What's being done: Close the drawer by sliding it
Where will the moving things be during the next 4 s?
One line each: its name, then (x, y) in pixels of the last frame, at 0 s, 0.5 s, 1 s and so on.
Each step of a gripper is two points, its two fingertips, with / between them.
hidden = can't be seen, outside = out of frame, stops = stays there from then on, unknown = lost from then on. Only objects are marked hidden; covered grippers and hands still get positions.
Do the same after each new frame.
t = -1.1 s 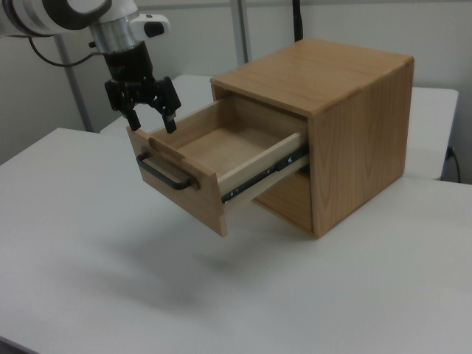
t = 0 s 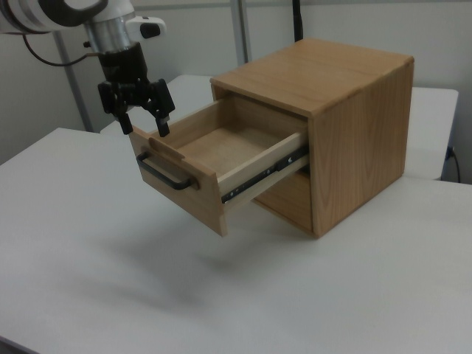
wooden drawer with black handle: (221, 156) (221, 156) (221, 156) (247, 141) (273, 126) (291, 115) (297, 112) (303, 109) (304, 108)
gripper: (166, 136)/(132, 134) (154, 151)/(118, 149) (145, 196)/(134, 193) (162, 188)/(161, 187) (194, 160)/(194, 160) (248, 138)/(248, 138) (257, 136)/(257, 136) (217, 137)/(209, 132) (156, 131)/(134, 122)

